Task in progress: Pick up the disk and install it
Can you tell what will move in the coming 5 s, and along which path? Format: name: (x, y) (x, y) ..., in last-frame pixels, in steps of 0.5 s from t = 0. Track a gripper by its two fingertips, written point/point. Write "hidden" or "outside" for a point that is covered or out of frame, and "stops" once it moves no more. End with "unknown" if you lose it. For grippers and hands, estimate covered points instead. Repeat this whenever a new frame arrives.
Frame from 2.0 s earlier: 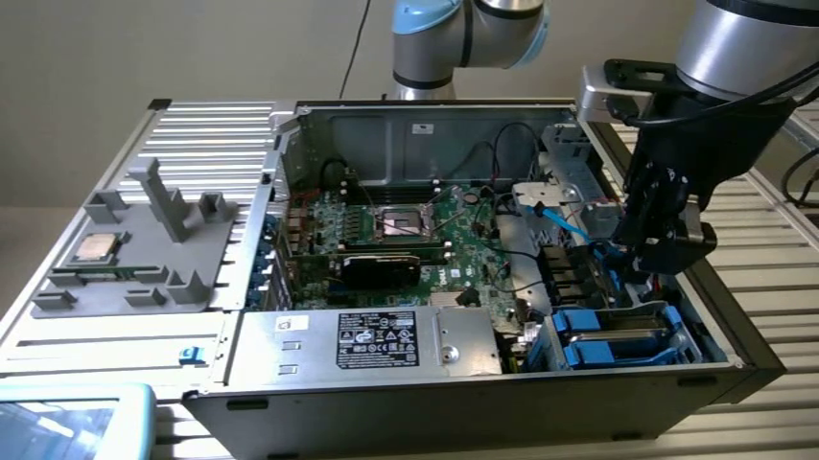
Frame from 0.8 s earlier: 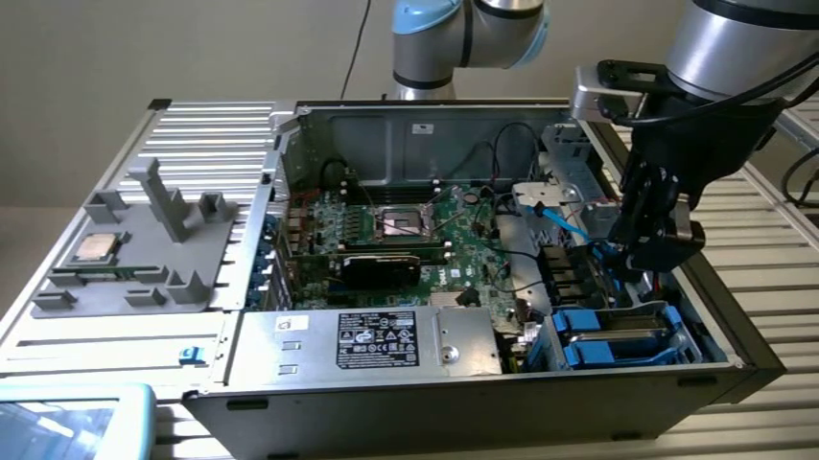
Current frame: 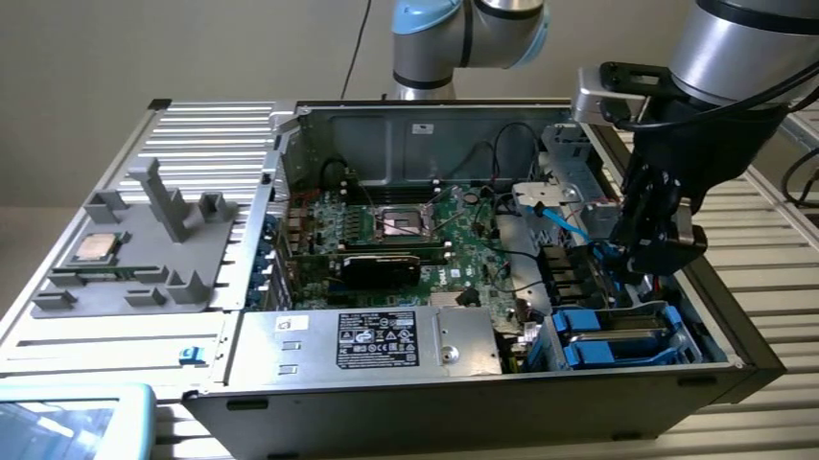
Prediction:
gripper: (622, 243)/(627, 276) (622, 247)/(626, 274) (623, 248)/(626, 268) (626, 241)/(630, 261) (625, 245)/(629, 265) (632, 250)/(636, 270) (627, 253)/(632, 273) (619, 258)/(622, 278) stops

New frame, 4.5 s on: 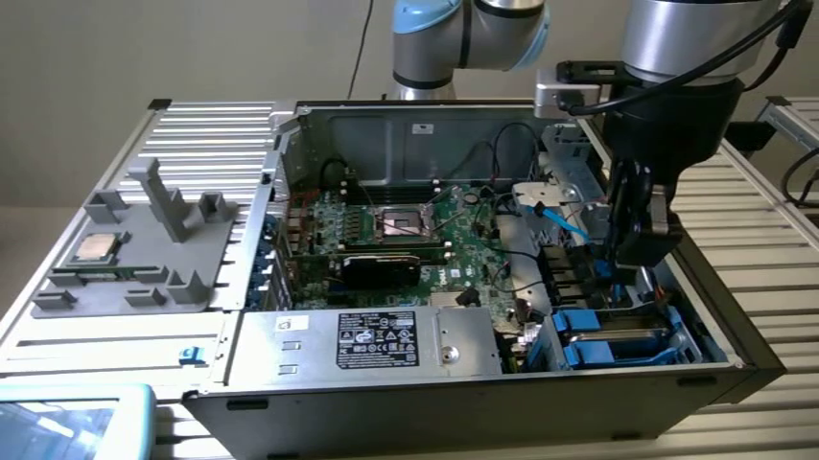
gripper: (615, 257)/(619, 277) (615, 258)/(618, 278) (615, 259)/(618, 279) (614, 259)/(618, 279) (615, 257)/(619, 278) (624, 242)/(629, 268) (636, 227)/(643, 253) (643, 218)/(650, 244) (647, 225)/(655, 252) stops

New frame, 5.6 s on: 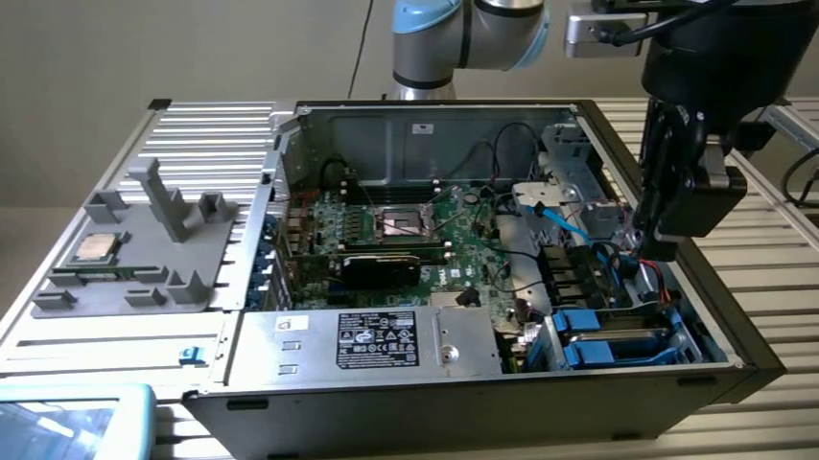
gripper: (648, 226)/(656, 253) (654, 236)/(663, 265) (653, 238)/(664, 267) (651, 241)/(663, 271) (648, 247)/(662, 278) (648, 258)/(662, 289) (647, 266)/(661, 298) (643, 269)/(658, 302) (647, 271)/(664, 303) stops

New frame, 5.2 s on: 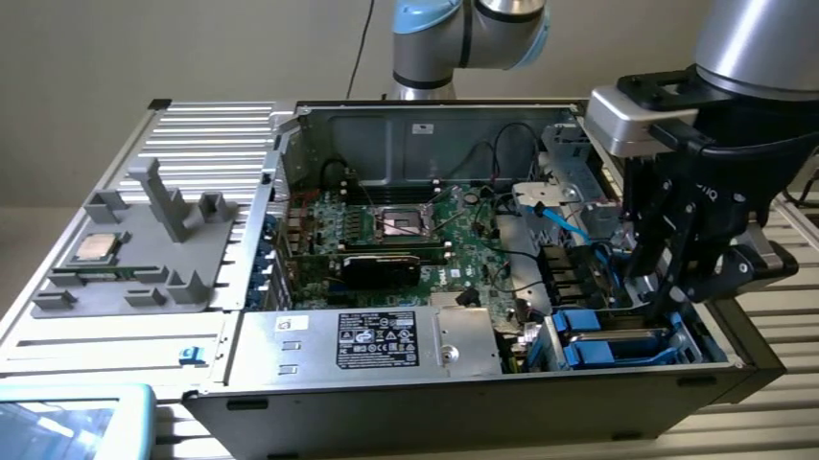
gripper: (641, 273)/(665, 305) (636, 275)/(663, 307) (634, 276)/(662, 307) (640, 277)/(668, 308) (643, 282)/(672, 315) (646, 289)/(675, 322) (642, 287)/(669, 320) (638, 285)/(664, 319) stops

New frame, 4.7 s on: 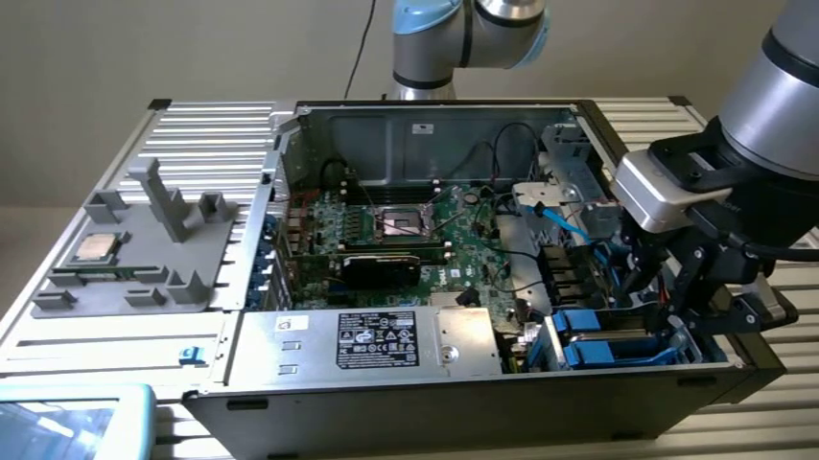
gripper: (635, 289)/(660, 322) (636, 290)/(661, 324) (636, 291)/(661, 325) (636, 291)/(661, 325) (634, 292)/(658, 326) (633, 292)/(657, 326) (634, 292)/(658, 326) (636, 297)/(654, 322) (643, 306)/(647, 313) (644, 305)/(648, 312) (648, 296)/(653, 303)

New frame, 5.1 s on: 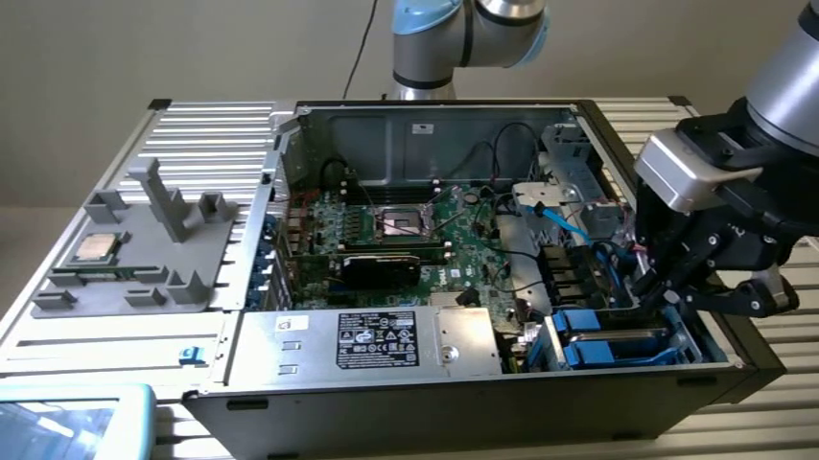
multicolored power cable: (649, 264) (646, 257) (643, 252) stops
gripper: (648, 294)/(653, 300) (646, 287)/(651, 293) (643, 282)/(648, 288) (641, 280)/(646, 286) (640, 280)/(645, 286) stops

